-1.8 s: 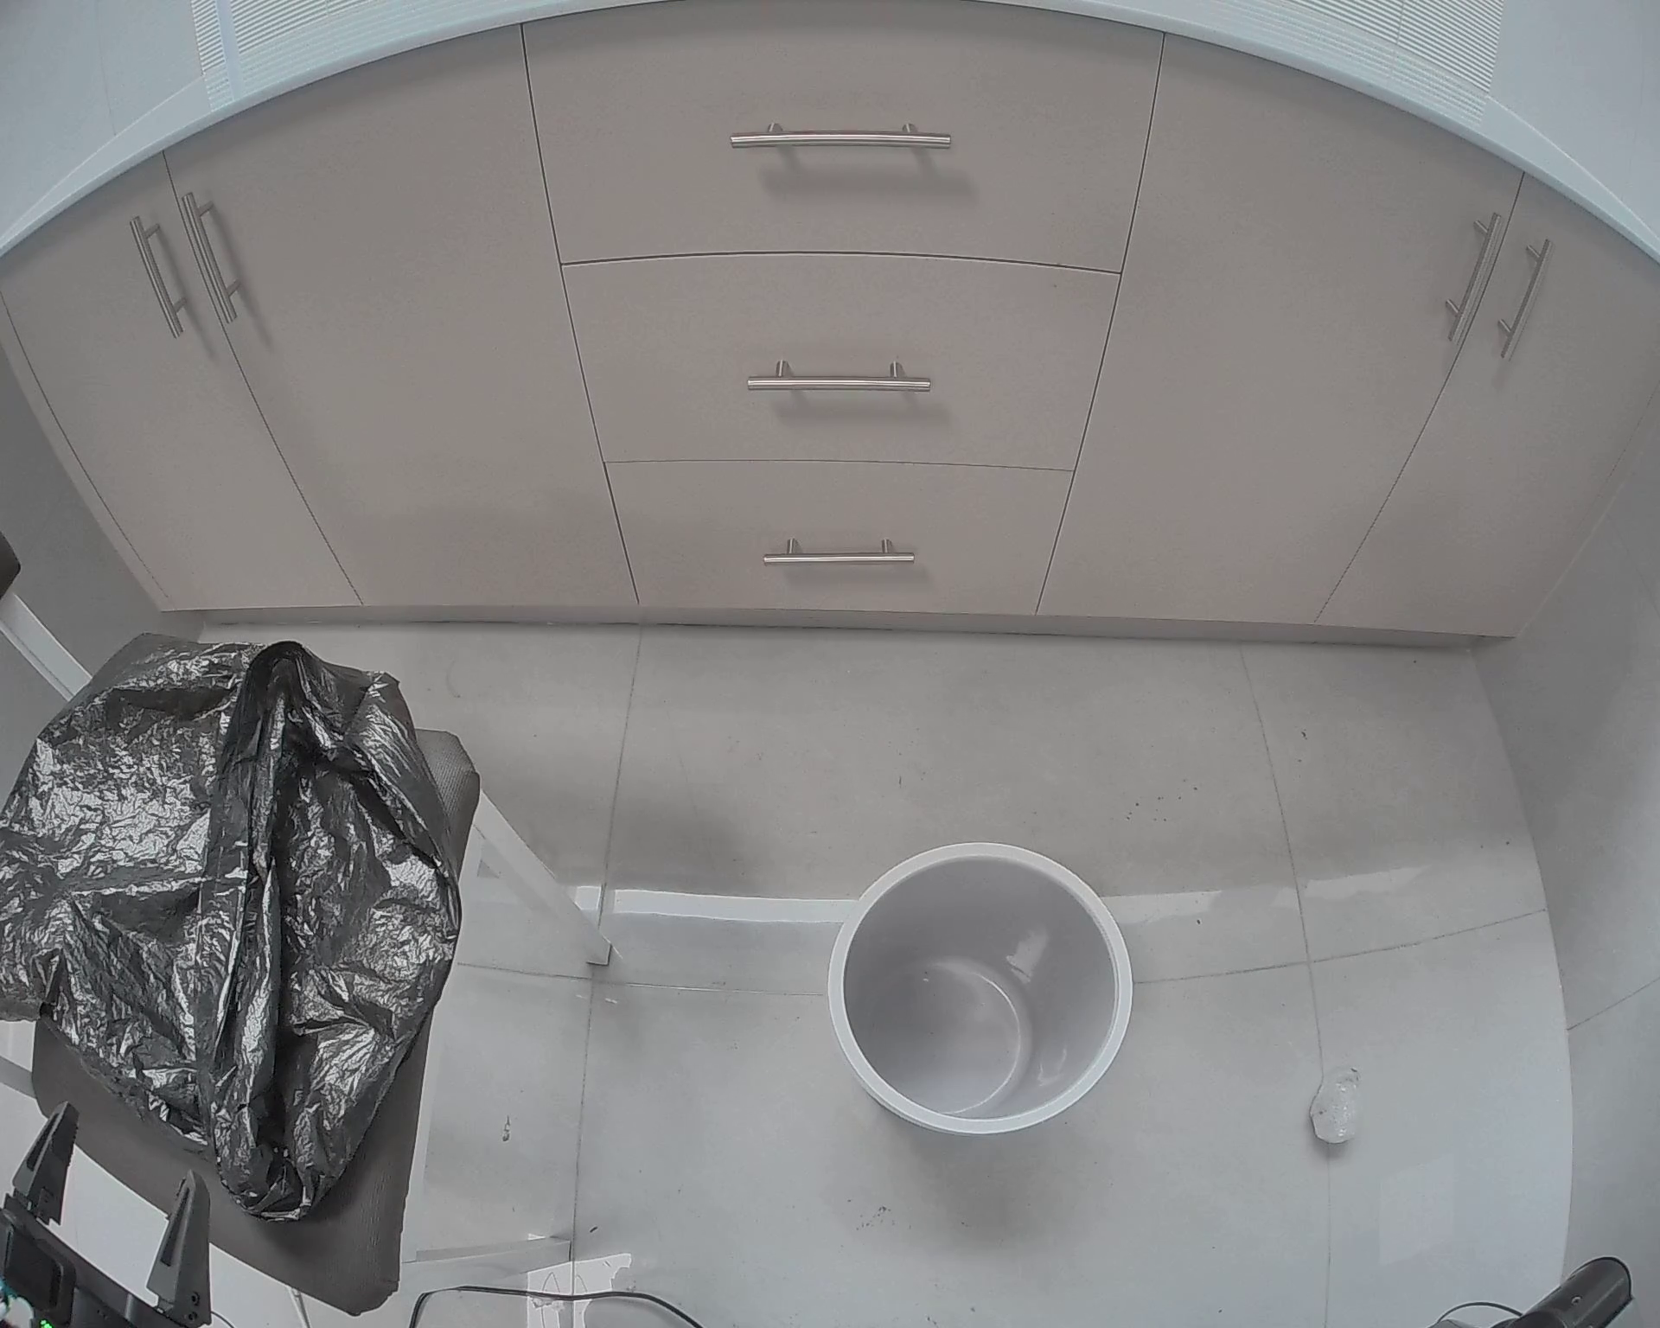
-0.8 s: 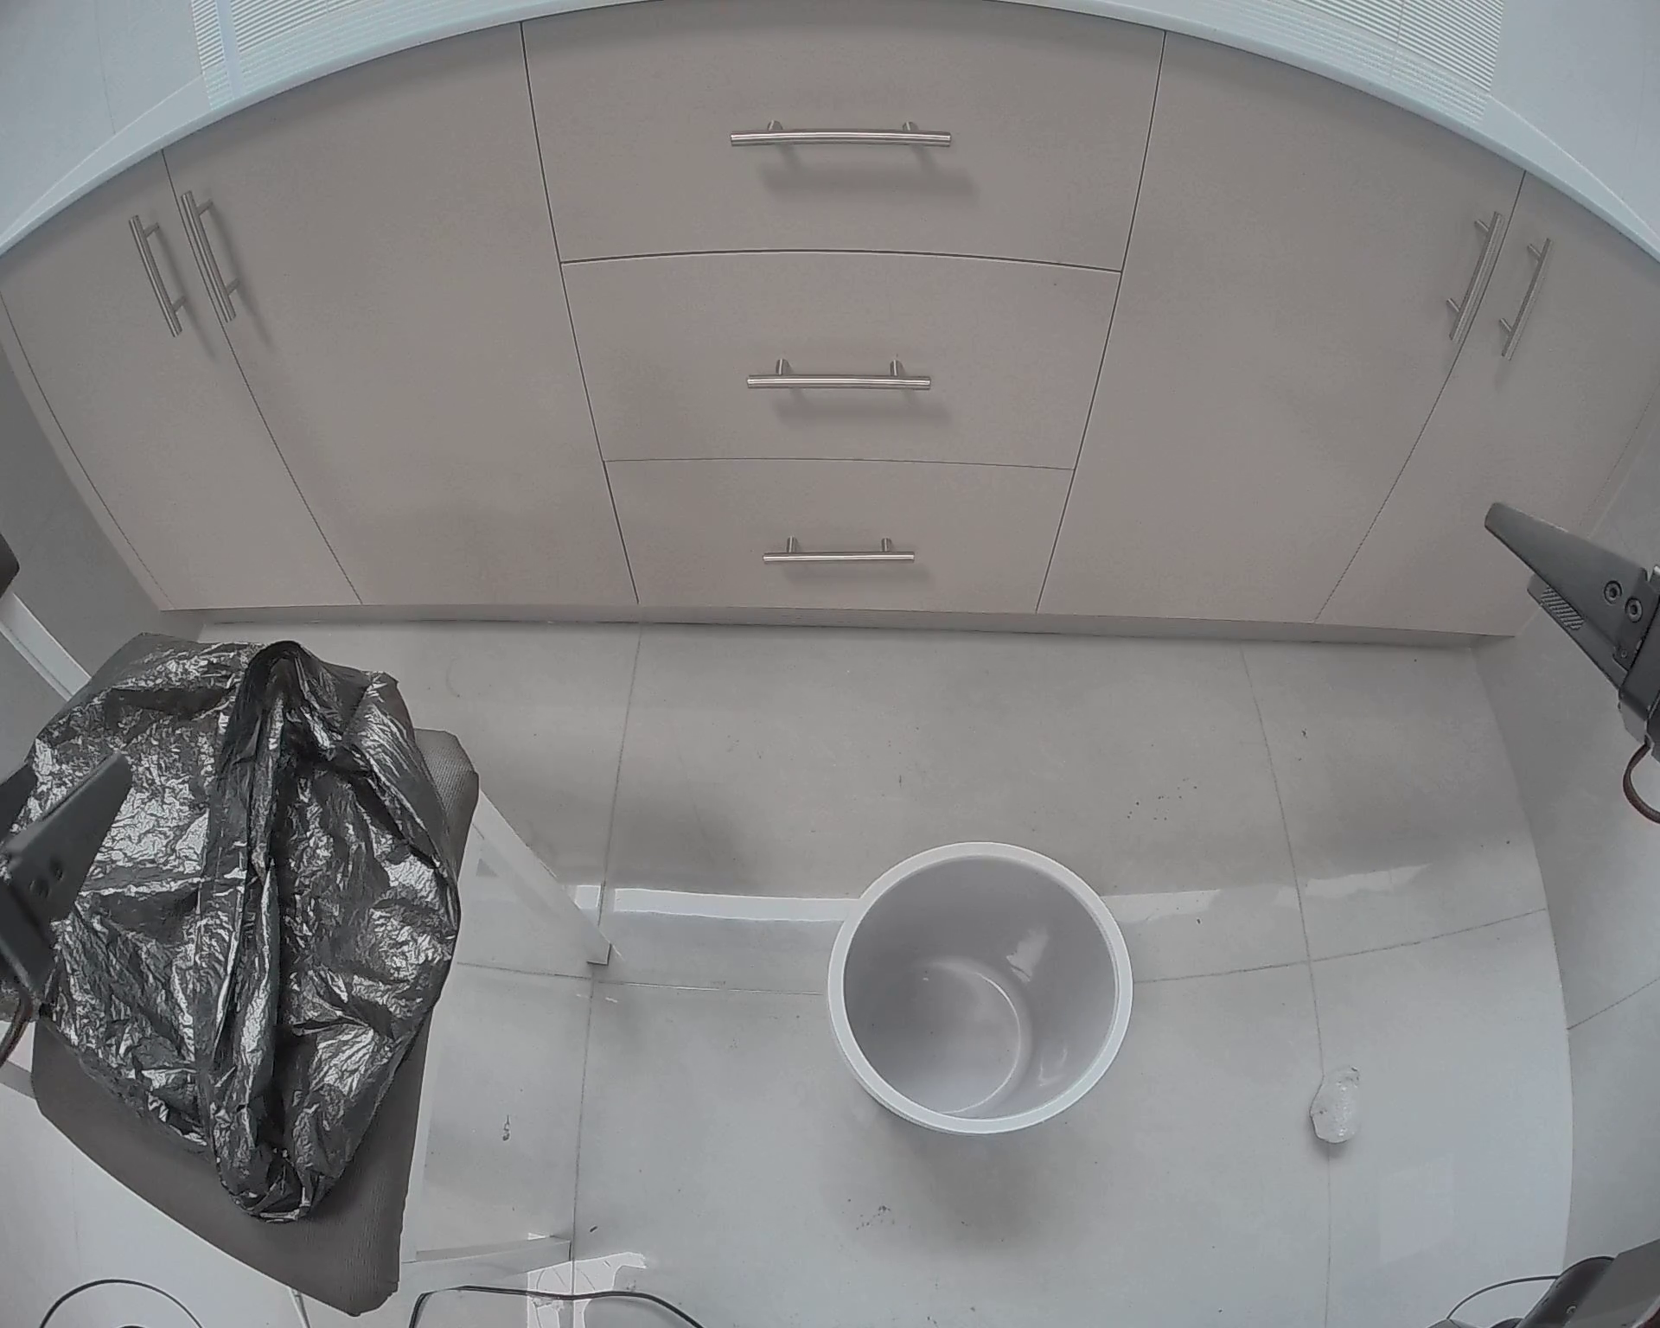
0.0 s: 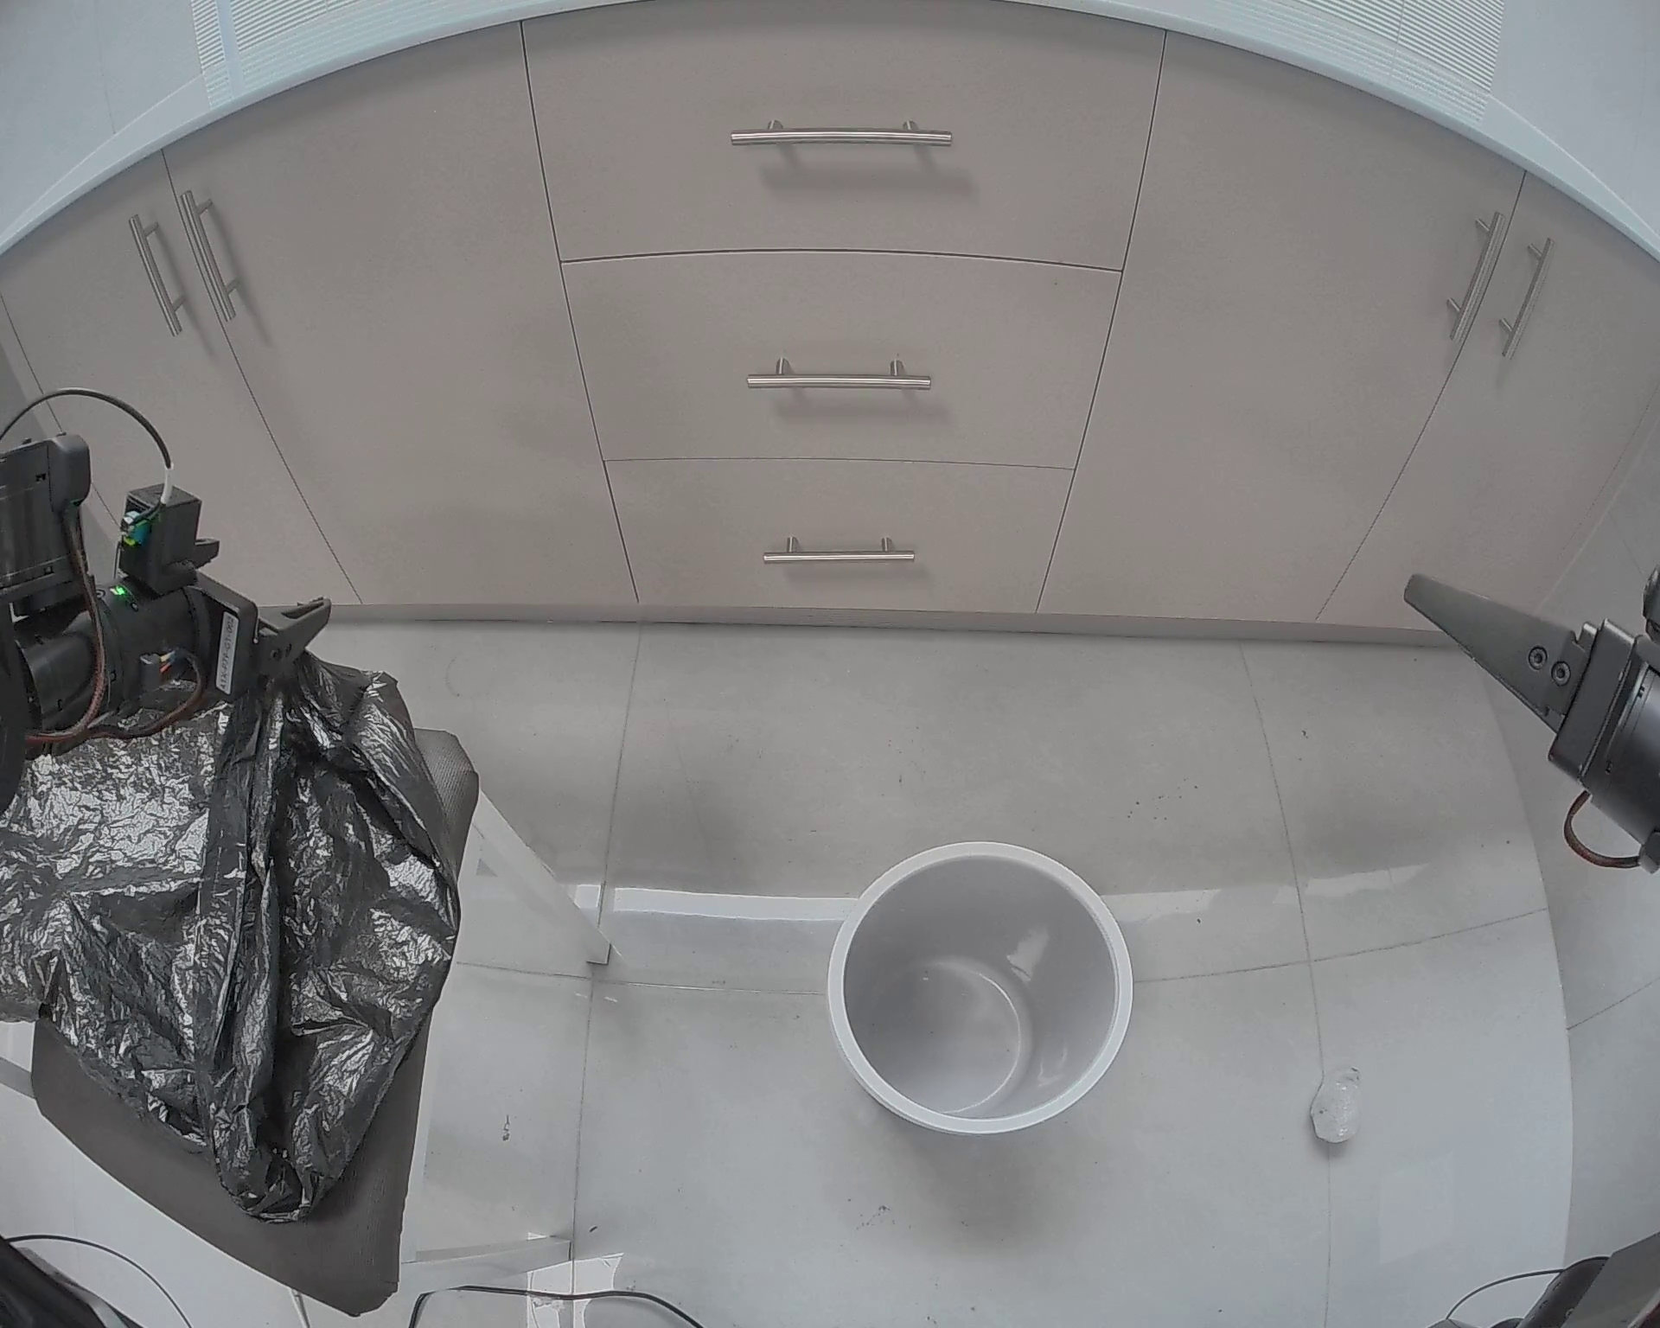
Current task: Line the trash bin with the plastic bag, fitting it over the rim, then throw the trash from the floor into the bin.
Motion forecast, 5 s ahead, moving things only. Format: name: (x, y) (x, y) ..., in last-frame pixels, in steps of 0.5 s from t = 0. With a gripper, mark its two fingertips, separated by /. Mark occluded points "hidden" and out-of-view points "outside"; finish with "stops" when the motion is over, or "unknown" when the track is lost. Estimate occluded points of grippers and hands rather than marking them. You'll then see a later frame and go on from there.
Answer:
black plastic bag: (233, 903) (233, 903) (233, 903) (231, 901) (279, 874) (403, 798) (754, 644) (777, 652) (809, 659) (846, 687) (867, 698)
robot's left gripper: (213, 553)/(319, 609) (214, 607)/(304, 697) (220, 637)/(306, 725) (238, 643)/(318, 723) (314, 663)/(319, 667) (491, 539)/(497, 539) (636, 517)/(642, 513) (665, 416)/(671, 408) (747, 394)/(754, 386) (818, 404)/(826, 395) (835, 413)/(843, 403)
robot's right gripper: (1418, 589)/(1470, 638) (1394, 609)/(1453, 655) (1393, 610)/(1452, 656) (1391, 612)/(1450, 658) (1391, 613)/(1450, 658) (1390, 619)/(1449, 662) (1335, 674)/(1403, 707) (1129, 880)/(1227, 853) (959, 1109)/(1076, 1019) (860, 1020)/(997, 955) (832, 1012)/(974, 967)

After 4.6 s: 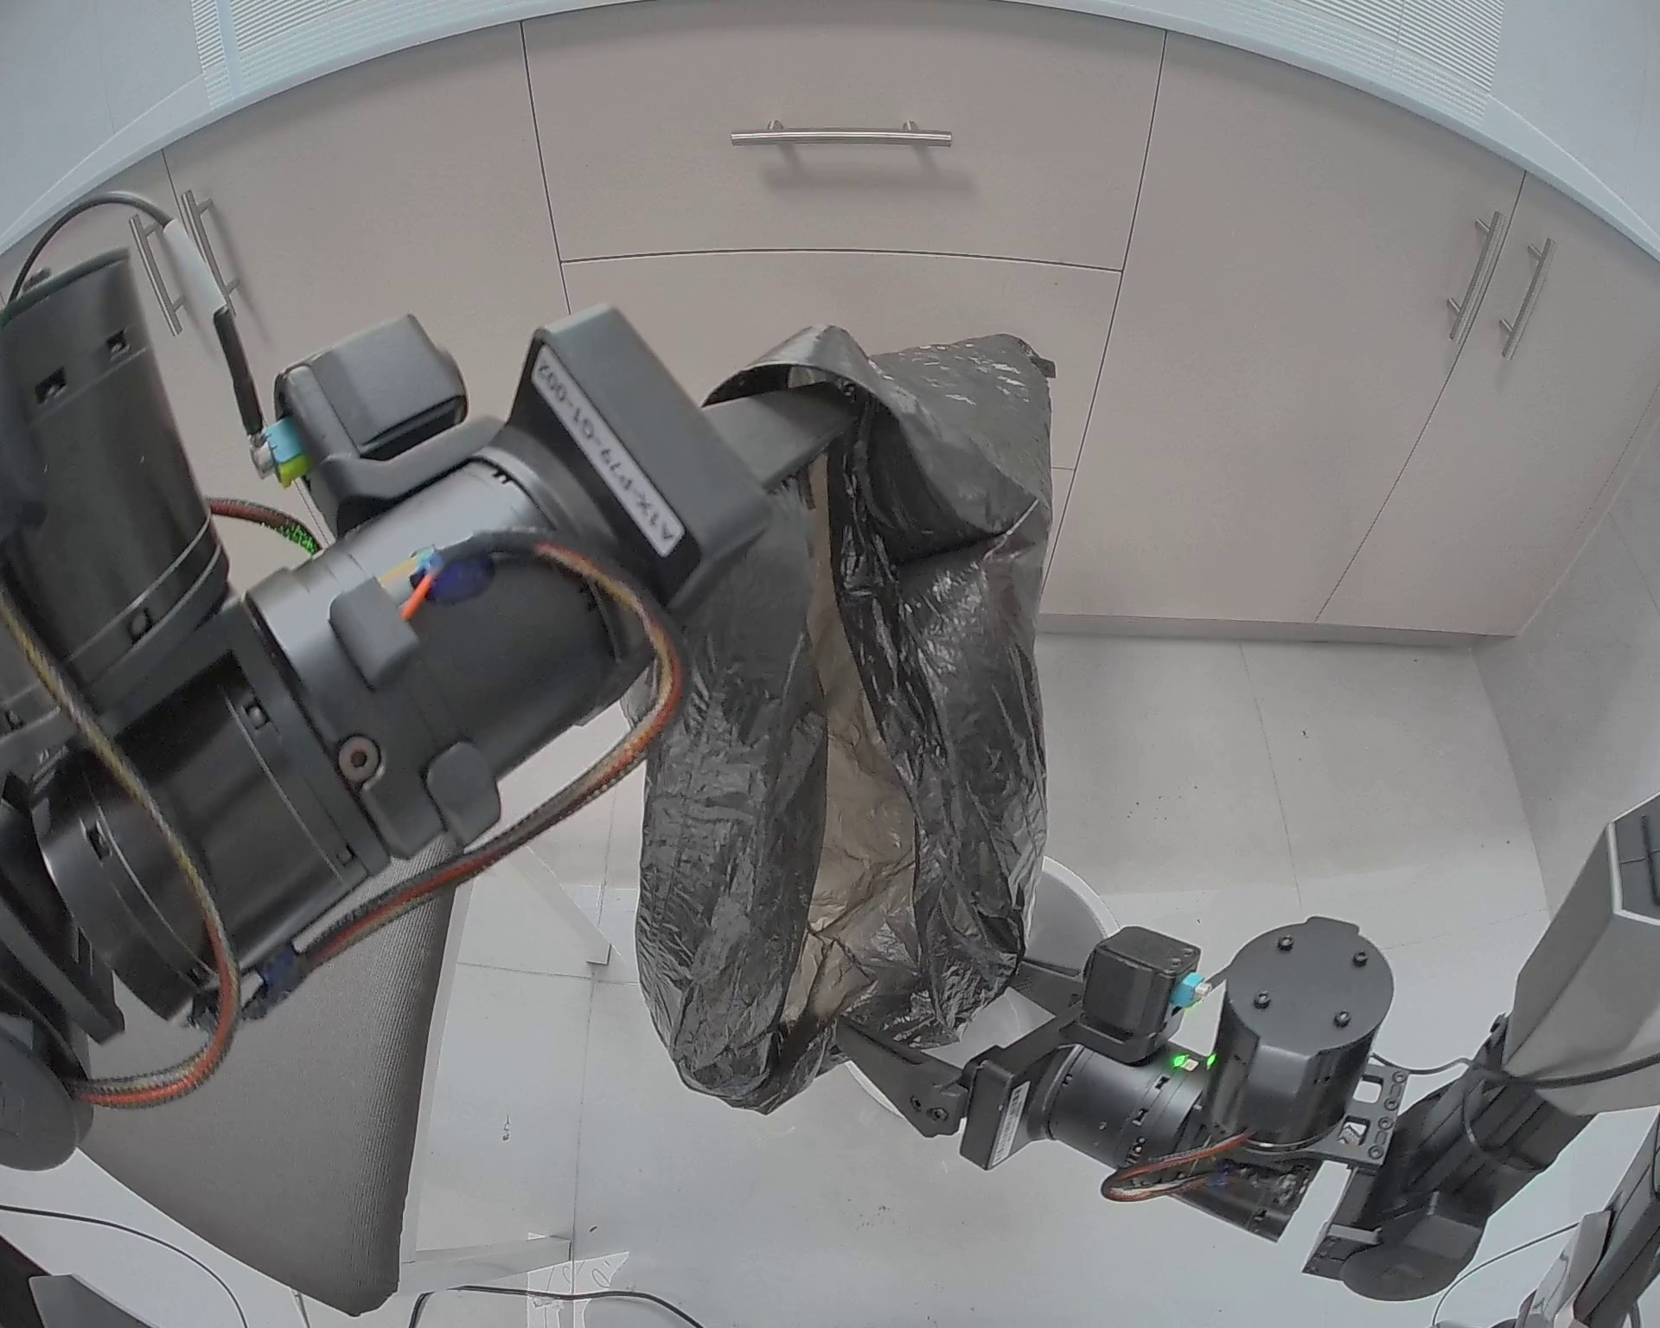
black plastic bag: (848, 695) (870, 699) (890, 700) (903, 700) (1022, 830) (1116, 832) (1110, 906) (1060, 923) (1010, 939) (979, 955) (974, 969)
robot's left gripper: (823, 406)/(830, 397) (835, 412)/(843, 403) (831, 420)/(839, 410) (840, 435)/(848, 426) (946, 741)/(955, 738) (994, 969)/(1002, 970) (995, 986)/(1002, 987) (947, 976)/(953, 976) (912, 957)/(917, 956) (899, 982)/(905, 981) (902, 1007)/(907, 1006)
robot's right gripper: (852, 1020)/(991, 959) (832, 1010)/(974, 966) (898, 984)/(927, 975) (986, 959)/(992, 956) (1111, 1032)/(1115, 1029) (1177, 1027)/(1182, 1021) (1136, 1075)/(1140, 1068) (1093, 1072)/(1097, 1067) (1052, 1049)/(1057, 1045) (1010, 1085)/(1014, 1081) (1025, 1113)/(1029, 1110)

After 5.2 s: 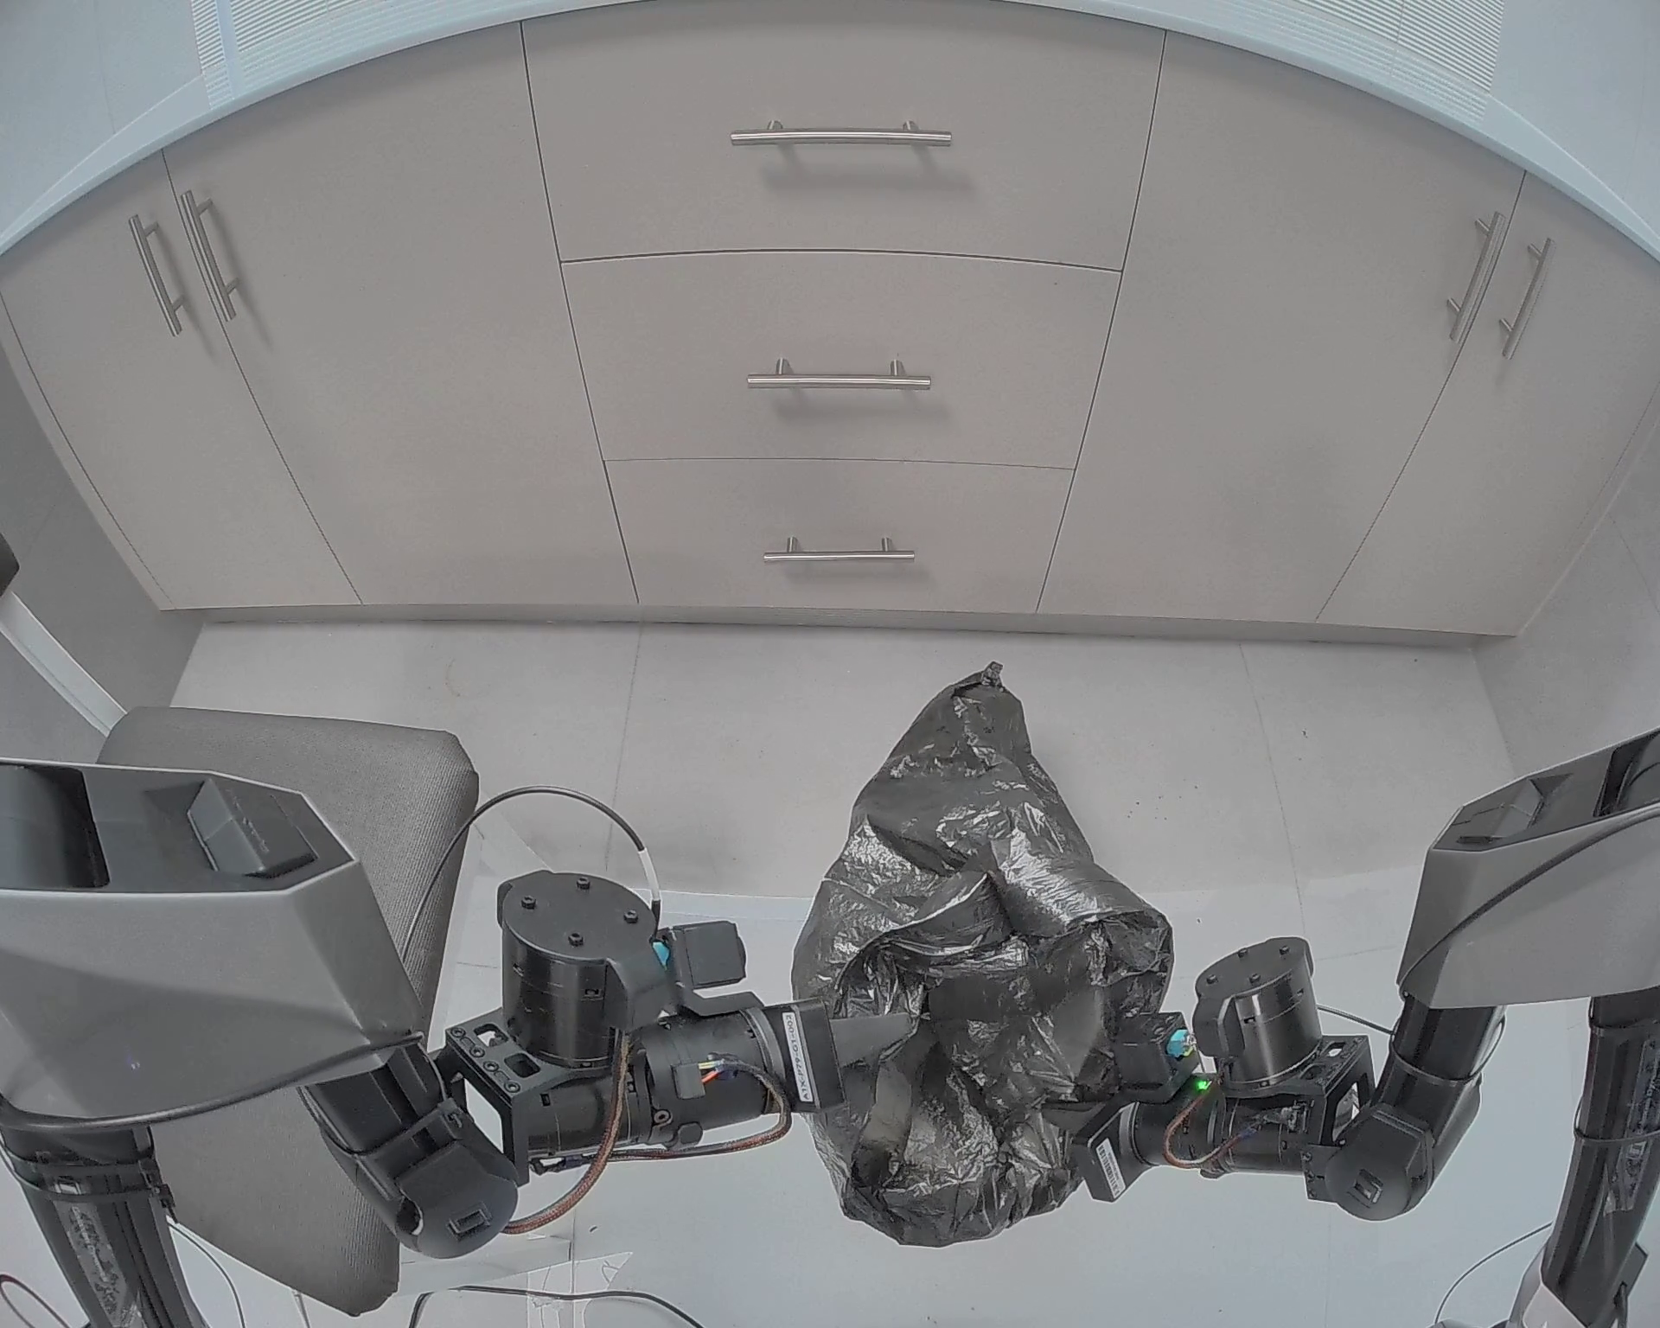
robot's left gripper: (901, 1021)/(906, 1020) (900, 1044)/(905, 1043) (886, 1043)/(891, 1042) (876, 1056)/(881, 1055) (872, 1064)/(877, 1063) (873, 1064)/(877, 1064) (872, 1065)/(877, 1064) (875, 1062)/(880, 1061) (873, 1064)/(878, 1063) (885, 1081)/(890, 1080) (907, 1111)/(912, 1111)
robot's right gripper: (1052, 1107)/(1056, 1103) (1096, 1090)/(1100, 1086) (1135, 1047)/(1139, 1044) (1132, 1020)/(1136, 1017) (1134, 1033)/(1146, 1025) (1081, 1046)/(1183, 980) (1127, 988)/(1231, 926) (1136, 985)/(1239, 924) (1084, 1004)/(1194, 929) (1007, 843)/(1132, 787) (904, 730)/(1030, 694)

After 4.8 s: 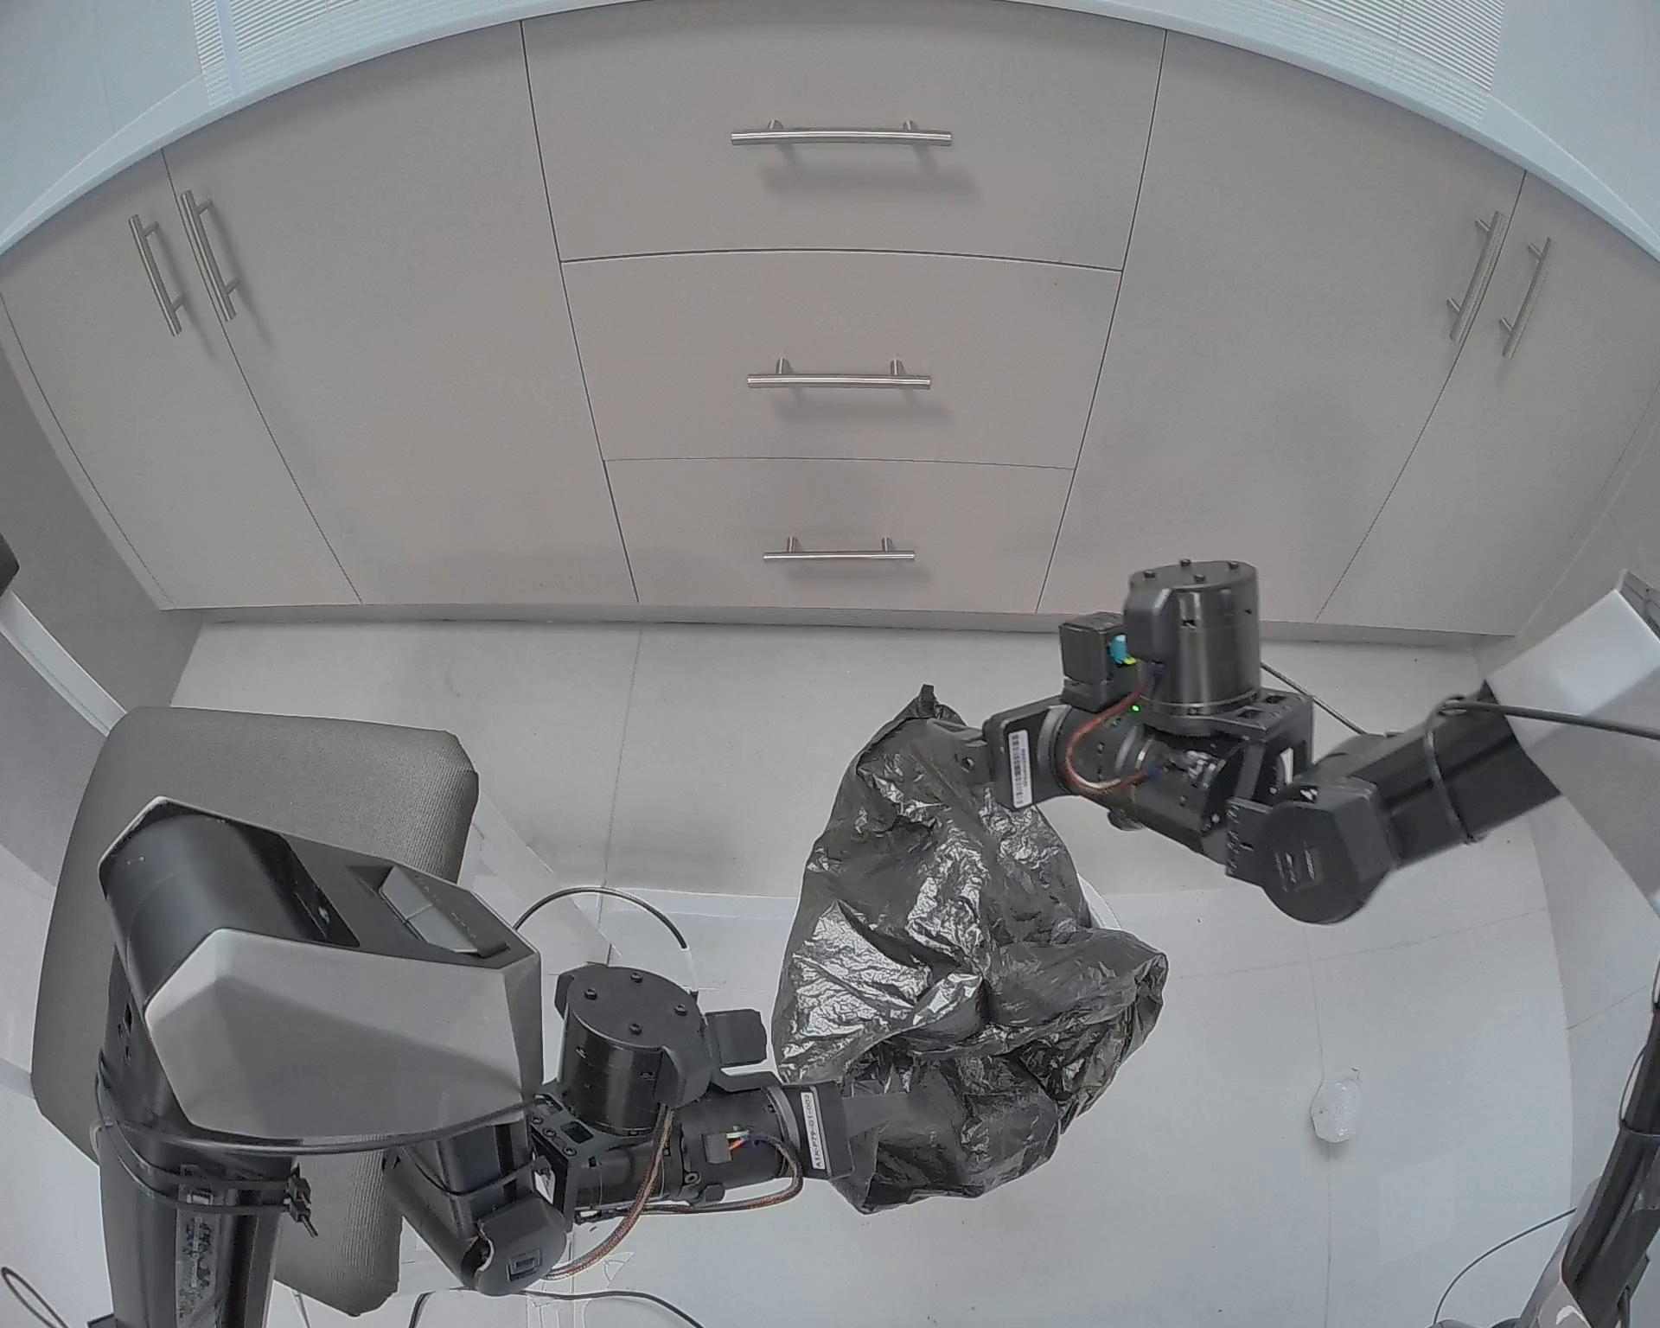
black plastic bag: (952, 970) (953, 973) (954, 975) (954, 975) (954, 975) (954, 975) (965, 991) (970, 1017) (968, 1024) stops
robot's right gripper: (940, 727)/(1068, 689) (886, 758)/(1006, 723) (852, 741)/(972, 705) (834, 766)/(951, 729) (848, 787)/(962, 750) (875, 785)/(947, 761) (935, 798)/(941, 796) (977, 948)/(982, 946) (987, 969)/(992, 967) (981, 987)/(987, 985) (938, 981)/(1043, 960)

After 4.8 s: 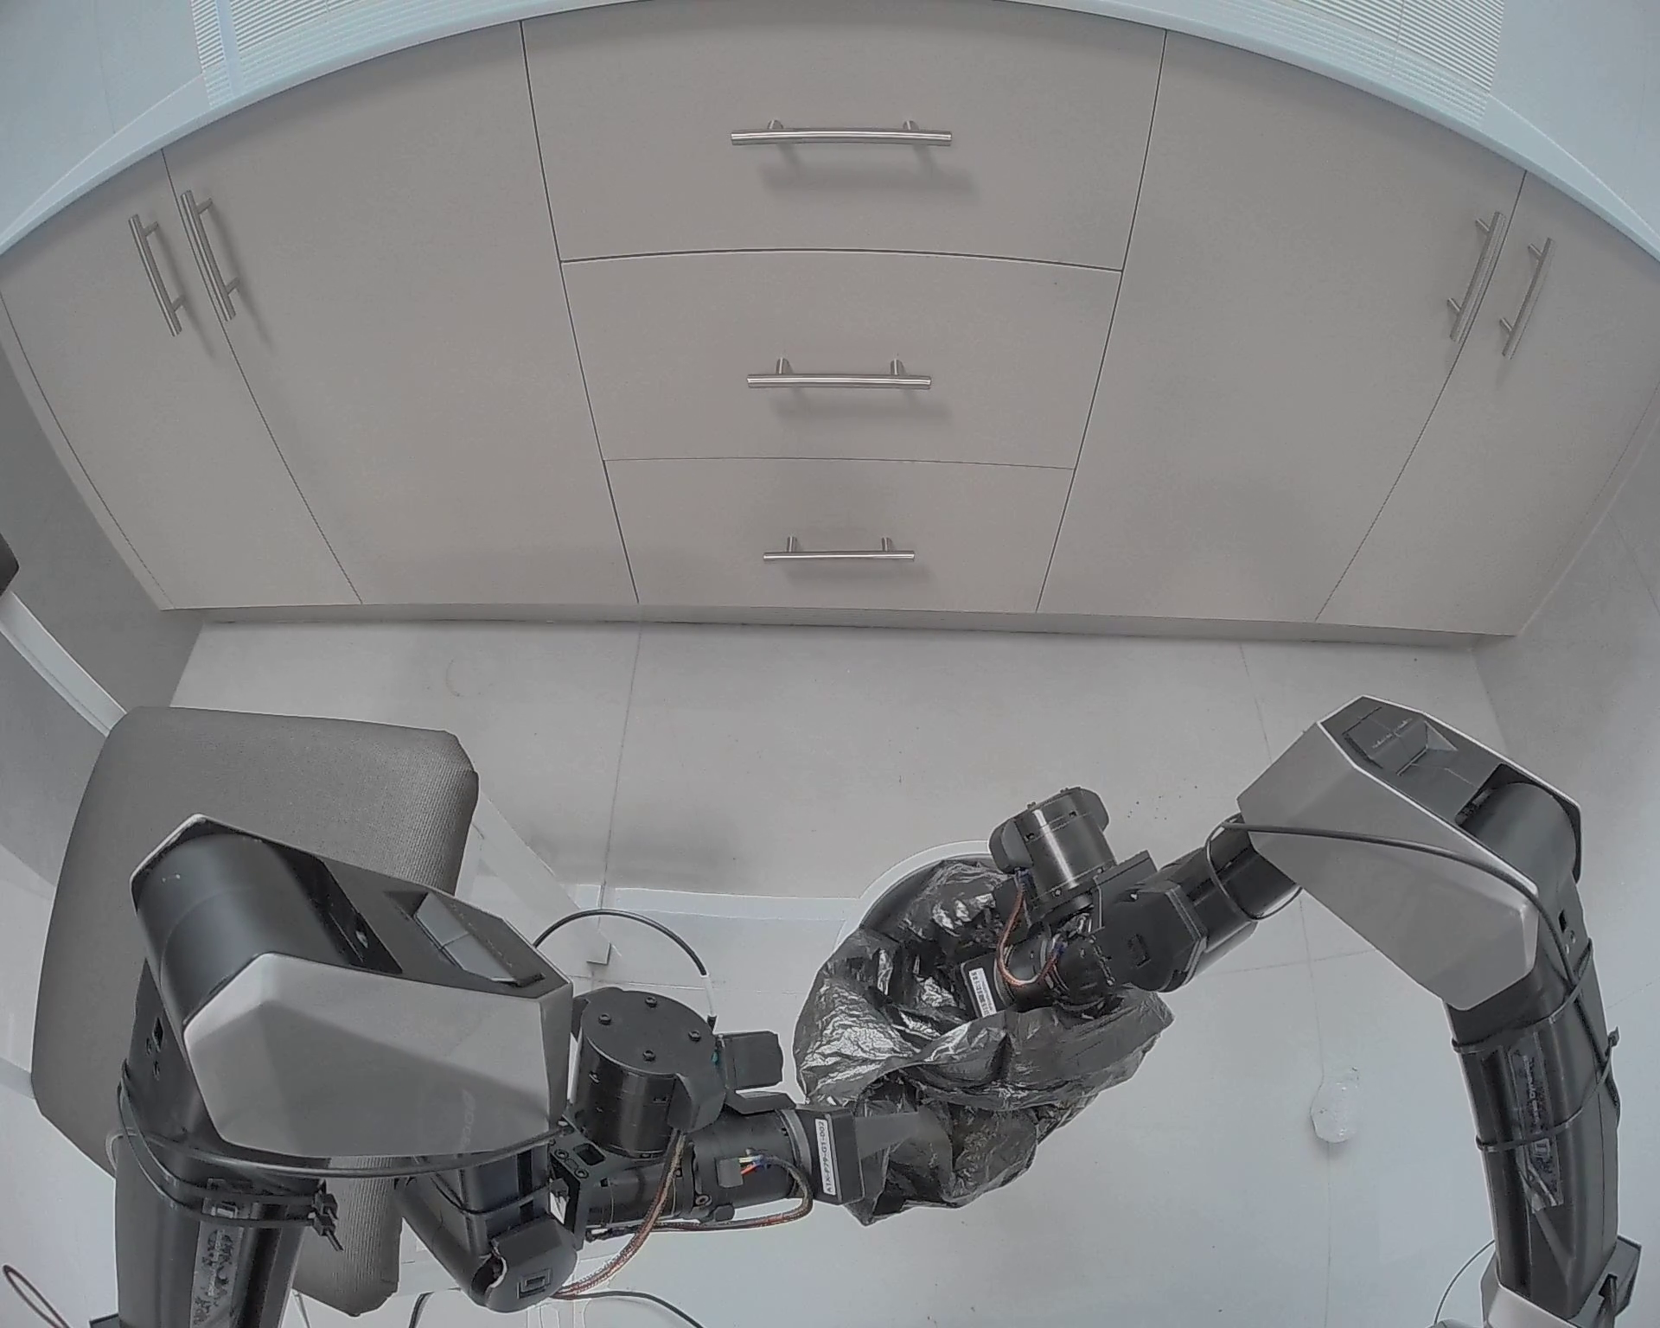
robot's left gripper: (911, 1118)/(916, 1119) (911, 1120)/(915, 1120) (911, 1120)/(915, 1120) (912, 1116)/(917, 1116) (900, 1074)/(905, 1074) (899, 1075)/(903, 1075) (897, 1074)/(901, 1074) (893, 1066)/(897, 1066) (886, 1046)/(891, 1046) (867, 1018)/(872, 1017) (870, 984)/(876, 984)
robot's right gripper: (972, 995)/(1006, 983) (928, 924)/(1045, 915) (919, 846)/(1035, 843) (977, 913)/(982, 912) (971, 942)/(976, 941) (978, 944)/(983, 943) (949, 918)/(1046, 908) (1007, 900)/(1130, 896) (1079, 959)/(1194, 888) (1075, 1018)/(1182, 933) (1058, 1032)/(1163, 946)

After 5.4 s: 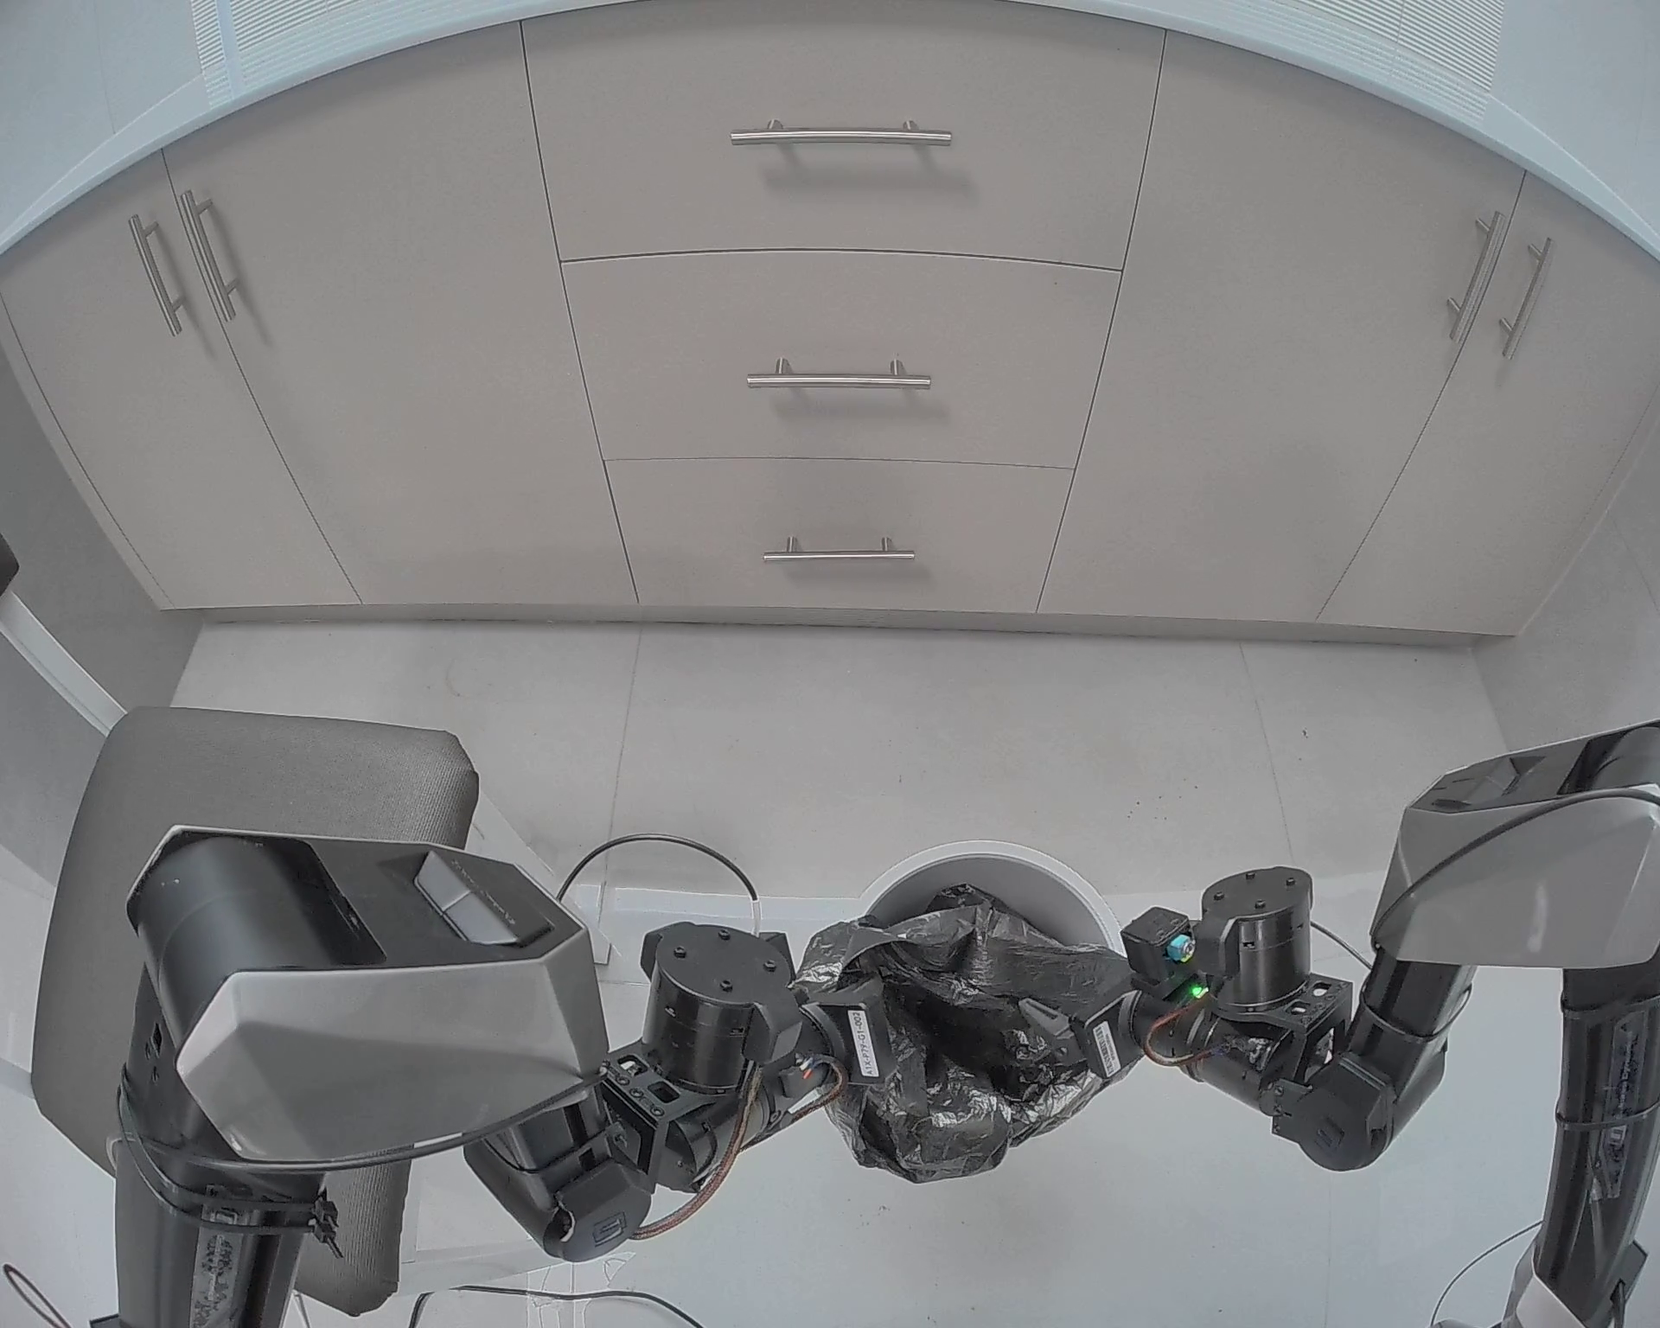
robot's left gripper: (871, 979)/(877, 979) (868, 982)/(874, 982) (878, 976)/(884, 976) (838, 937)/(844, 937) (842, 917)/(847, 917) (842, 918)/(847, 919) (839, 904)/(844, 905) (835, 918)/(840, 918) stops
robot's right gripper: (1033, 1000)/(1139, 927) (1023, 974)/(1132, 915) (1047, 926)/(1157, 887) (1045, 899)/(1155, 872) (1047, 875)/(1156, 862) (1050, 874)/(1158, 861) (1050, 874)/(1158, 862) (1050, 873)/(1158, 861) (1048, 880)/(1156, 867) stops

